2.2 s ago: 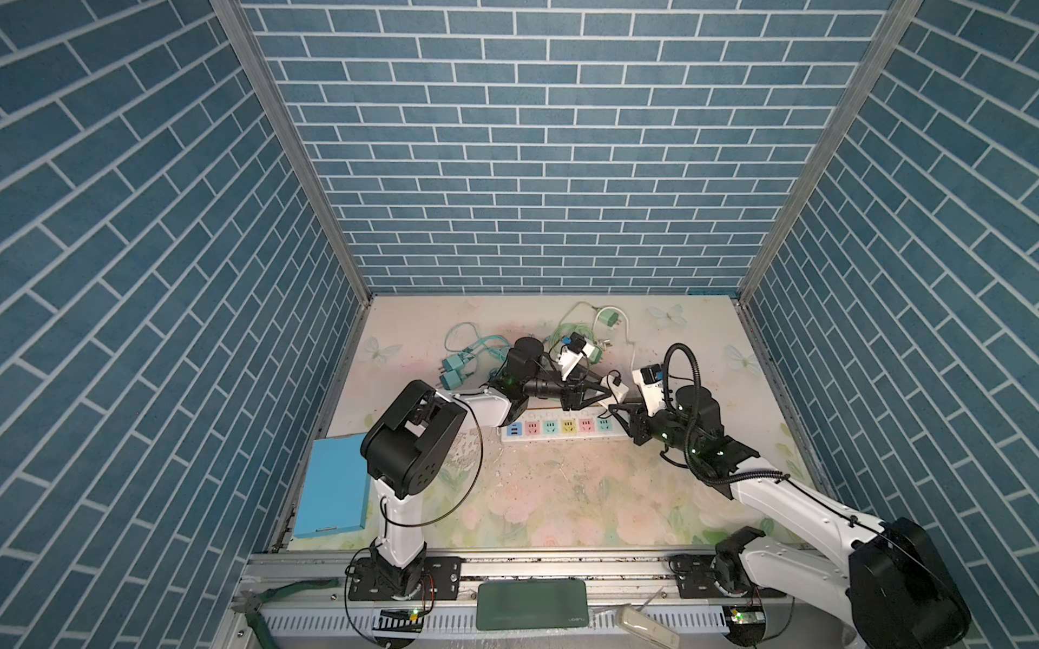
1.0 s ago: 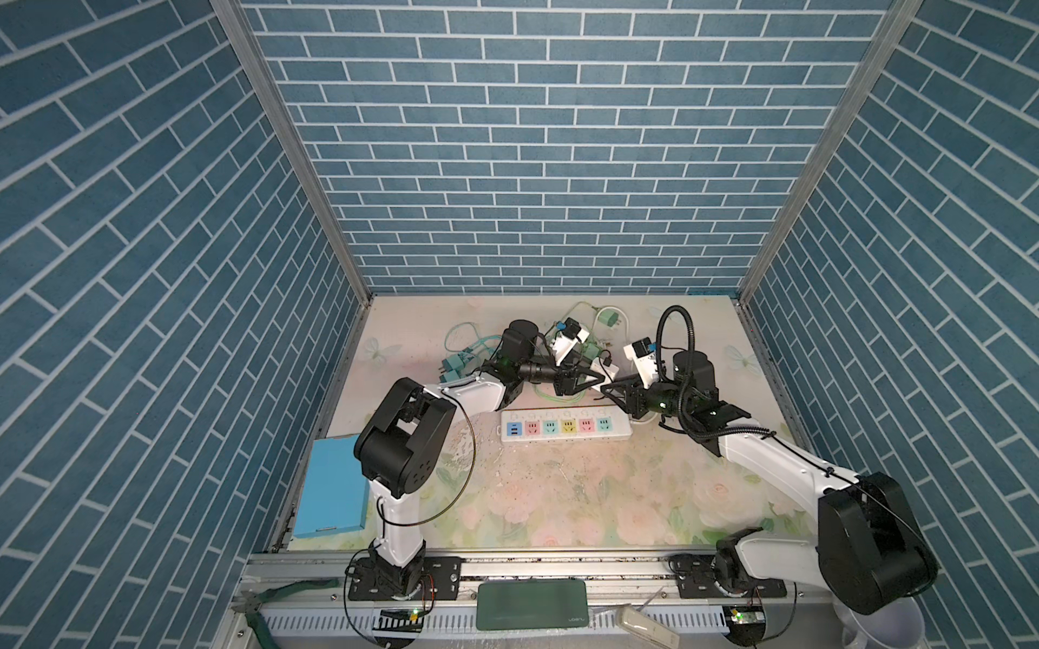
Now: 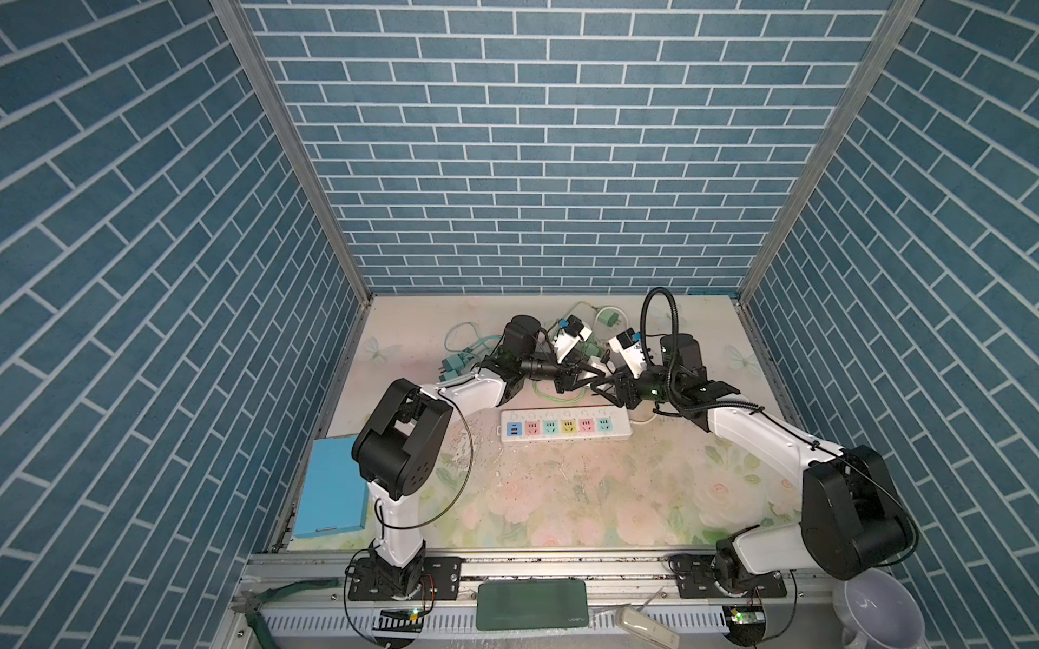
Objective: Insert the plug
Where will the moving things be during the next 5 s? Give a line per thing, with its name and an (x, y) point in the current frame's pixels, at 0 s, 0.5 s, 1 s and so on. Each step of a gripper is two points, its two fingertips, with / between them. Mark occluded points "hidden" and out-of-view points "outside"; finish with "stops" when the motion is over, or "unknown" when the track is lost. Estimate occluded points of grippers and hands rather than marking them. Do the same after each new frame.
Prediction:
white plug adapter with black cable: (597, 368) (598, 373) (594, 387) (586, 386) (585, 385) (583, 385) stops
robot's left gripper: (602, 368)/(605, 376) (603, 373)/(606, 381) (598, 394)/(599, 404) (588, 385)/(589, 396) stops
robot's right gripper: (590, 385)/(600, 377) (591, 390)/(603, 380) (608, 376)/(622, 362) (610, 402)/(625, 389) (611, 397)/(627, 382) (602, 394)/(617, 379) (594, 396)/(607, 381) (592, 396)/(603, 379) (595, 393)/(608, 377) (590, 394)/(603, 378) (585, 398)/(595, 384)

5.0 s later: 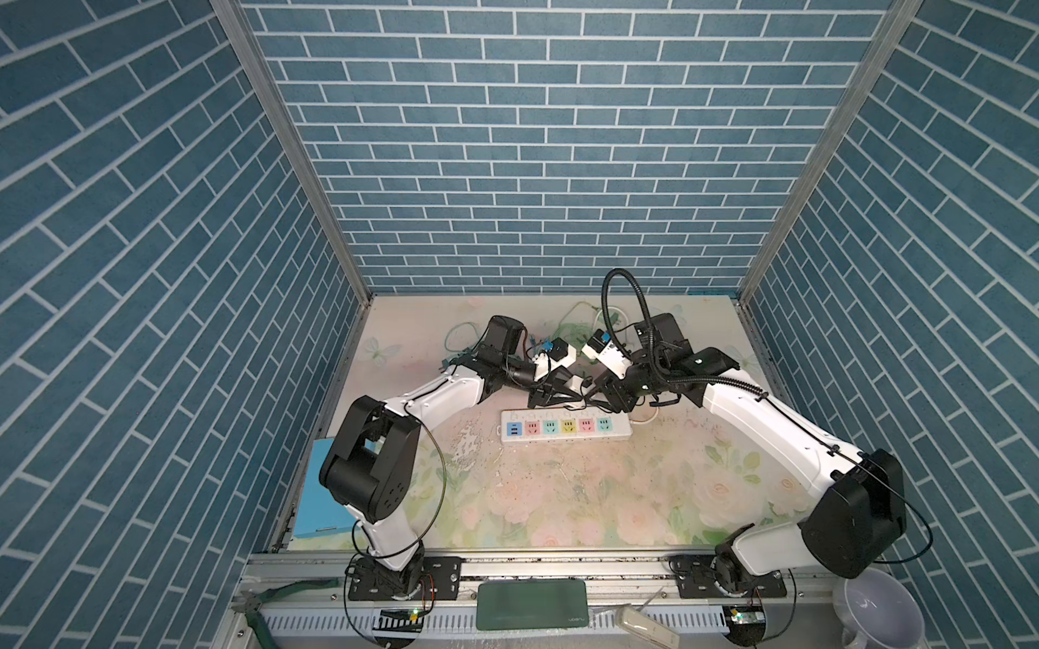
white plug adapter with black cable: (576, 385) (575, 385) (575, 385) (573, 385) (573, 385) (573, 387) (573, 389) (573, 389) (573, 388) (586, 382) (615, 361)
robot's left gripper: (582, 386)/(582, 398) (582, 387)/(581, 399) (581, 388)/(580, 399) (582, 387)/(581, 399) (581, 388)/(580, 399) (581, 389)/(580, 400) (580, 393)/(579, 404) (579, 392)/(578, 403) (579, 390)/(578, 401) (576, 366)/(577, 384) (573, 354)/(577, 373)
robot's right gripper: (585, 398)/(595, 384) (584, 399)/(590, 389) (582, 399)/(589, 387) (576, 394)/(583, 382) (575, 393)/(580, 383) (578, 399)/(584, 386) (579, 401)/(584, 391) (578, 401)/(583, 390) (580, 398)/(584, 389) (598, 391)/(605, 383) (618, 339)/(628, 333)

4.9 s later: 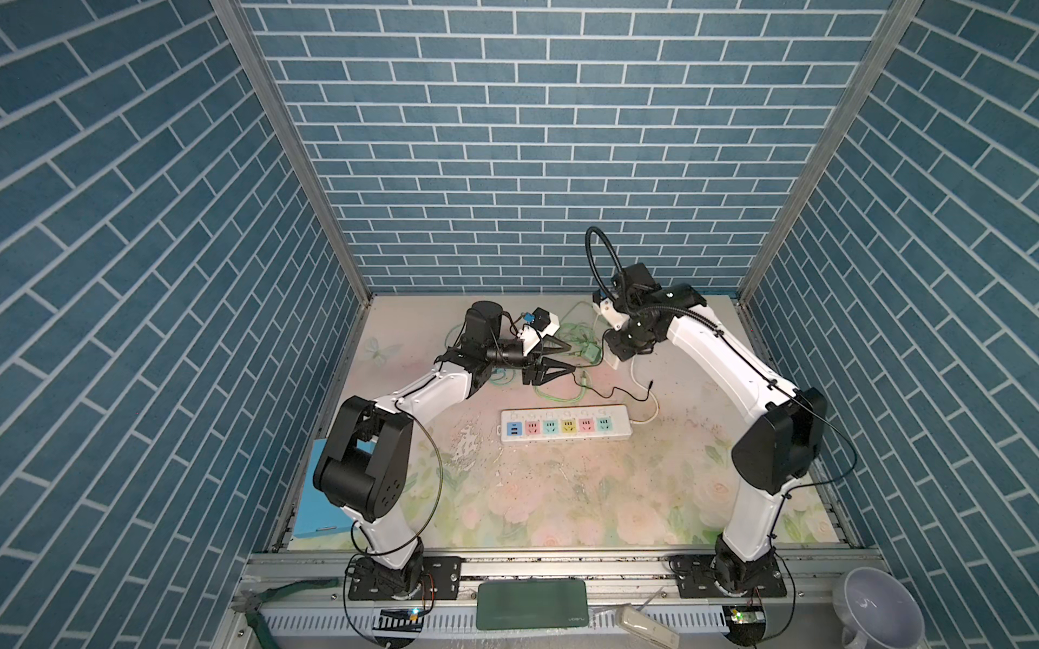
white plug adapter with black cable: (612, 357) (626, 375) (622, 397) (613, 412) (611, 416) (612, 416) stops
robot's left gripper: (571, 349)/(574, 368) (591, 383)/(595, 401) (598, 377)/(603, 393) (595, 379)/(601, 395) (586, 380)/(593, 396) (569, 366)/(579, 382) (561, 355)/(573, 370) (554, 348)/(568, 363) (554, 347)/(567, 361) (550, 354)/(564, 369) (552, 355)/(566, 369)
robot's right gripper: (615, 350)/(625, 344) (631, 342)/(642, 338) (630, 389)/(641, 386) (609, 405)/(620, 402) (608, 407)/(619, 404) (608, 406)/(619, 403) (606, 409)/(618, 407) (611, 418)/(622, 416) (615, 422)/(626, 418) (619, 412)/(622, 410) (609, 414)/(622, 410)

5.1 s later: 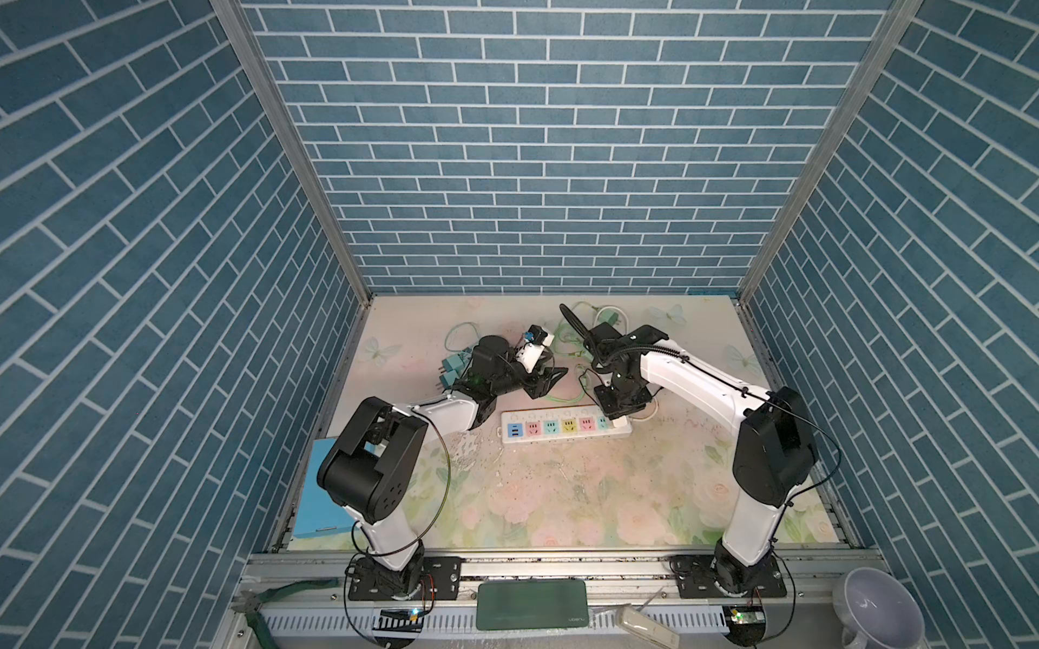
white plug adapter with black cable: (619, 420) (619, 422) (619, 422) (619, 417) (623, 396) (617, 417) stops

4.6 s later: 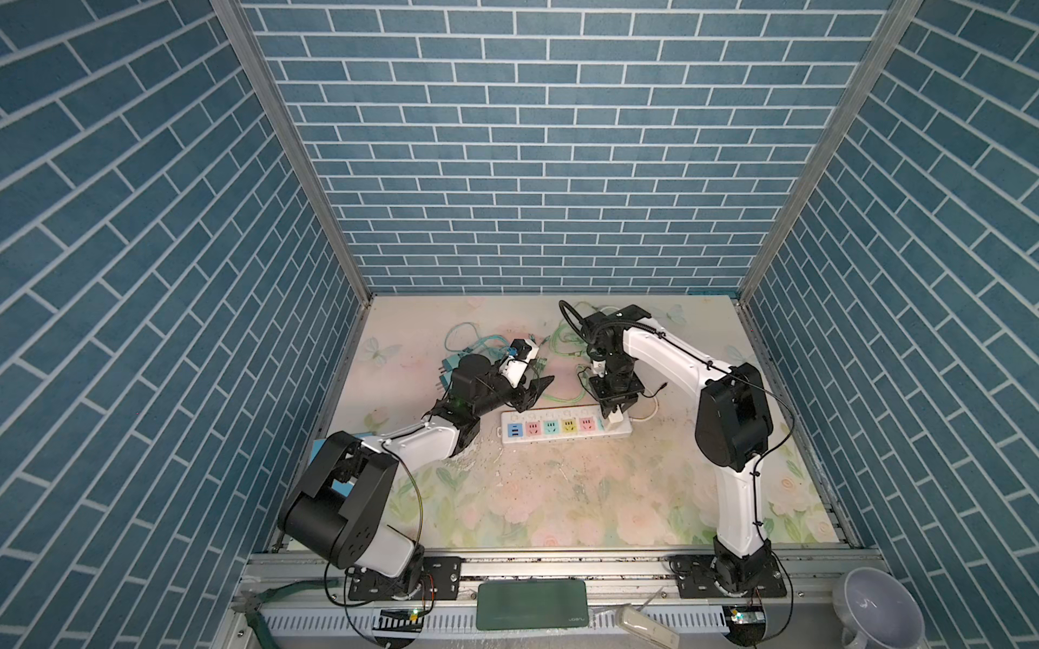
robot's left gripper: (537, 362)/(552, 377) (536, 361)/(552, 377) (535, 359)/(551, 375) (532, 358)/(547, 373) (529, 358)/(545, 373) (520, 358)/(538, 373) (504, 359)/(526, 370) (487, 346)/(513, 355) (504, 333)/(532, 342) (541, 332)/(570, 342) (567, 346)/(590, 353)
robot's right gripper: (606, 418)/(618, 415) (606, 419)/(618, 416) (605, 420)/(617, 417) (602, 422)/(614, 420) (601, 421)/(614, 419) (601, 421)/(613, 419) (585, 406)/(605, 403) (599, 398)/(625, 395) (616, 366)/(642, 367) (621, 354)/(646, 355) (631, 355)/(654, 356)

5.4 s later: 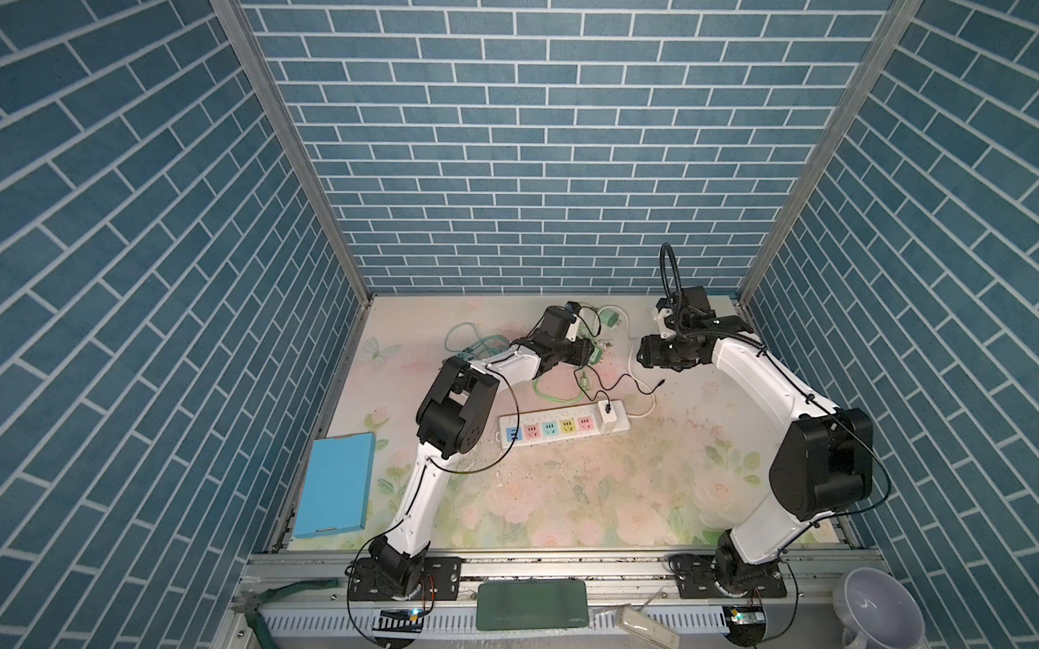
green plug adapter with green cable: (591, 352) (591, 352) (591, 352) (591, 352) (591, 352) (591, 351) (577, 352) (564, 387) (572, 395) (585, 404) (588, 407)
robot's left gripper: (576, 344)/(594, 348) (580, 347)/(597, 351) (583, 350)/(601, 352) (585, 352)/(601, 354) (592, 357)/(601, 357) (594, 353)/(601, 355) (585, 337)/(592, 342) (556, 392)/(563, 398) (568, 397)/(574, 405) (577, 410)/(583, 419) (581, 410)/(587, 418)
robot's right gripper: (638, 358)/(661, 358) (640, 360)/(663, 361) (638, 360)/(661, 361) (635, 361)/(656, 363) (639, 360)/(660, 362) (638, 364)/(659, 365) (636, 353)/(656, 353) (636, 369)/(657, 369) (645, 375)/(667, 377) (649, 381)/(671, 383) (652, 383)/(675, 385)

